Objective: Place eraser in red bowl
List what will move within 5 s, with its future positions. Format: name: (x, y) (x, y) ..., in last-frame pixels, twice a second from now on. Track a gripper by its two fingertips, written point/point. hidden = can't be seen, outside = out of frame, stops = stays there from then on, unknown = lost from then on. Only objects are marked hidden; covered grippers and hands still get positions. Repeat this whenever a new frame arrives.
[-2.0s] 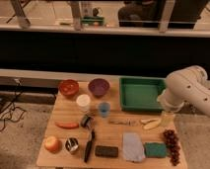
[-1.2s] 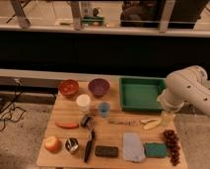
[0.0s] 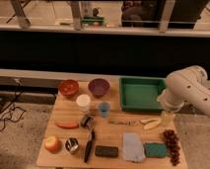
robot's right gripper: (164, 123)/(158, 99) (164, 123)/(158, 99) (164, 123)/(158, 99) (163, 124)/(158, 100) (160, 127)/(154, 103) (154, 136)/(146, 110) (149, 144)/(140, 117) (149, 144)/(141, 117) (148, 147)/(139, 120) (134, 165)/(125, 136) outside/(120, 141)

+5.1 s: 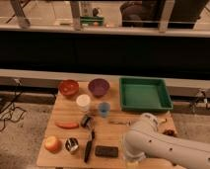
robot's right gripper: outside/(120, 141) outside/(119, 141) (123, 167)/(115, 139) (119, 167)/(111, 140) (116, 167)/(107, 140) (114, 167)/(105, 141) (114, 167)/(105, 142) (112, 167)/(103, 143) (108, 160)/(103, 150) (105, 155)/(105, 153) (104, 147)/(103, 145)

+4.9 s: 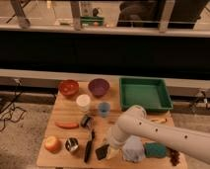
dark rectangular eraser: (106, 150) (100, 145) (95, 143) (94, 141) (87, 130) (80, 118) (74, 112) (73, 110) (66, 101) (62, 95) (63, 93)
robot's right gripper: (104, 149)/(104, 147) (96, 143)/(95, 142) (94, 143)/(93, 141) (94, 142)/(93, 140) (86, 130)/(85, 129) (78, 116)/(77, 115) (74, 111)/(73, 110) (73, 110)/(72, 109) (64, 101)/(63, 99) (61, 94)/(60, 92) (63, 89)/(63, 88)

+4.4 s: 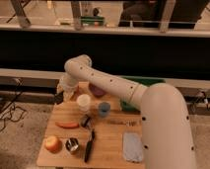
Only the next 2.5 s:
dark rectangular eraser: (61, 96) (62, 94) (64, 92) (65, 89) (65, 89) (66, 88)
robot's right gripper: (60, 95)/(59, 94) (63, 89)/(62, 88) (64, 89)/(63, 88) (63, 89)/(63, 88) (63, 89)/(63, 88) (65, 88)/(65, 87)

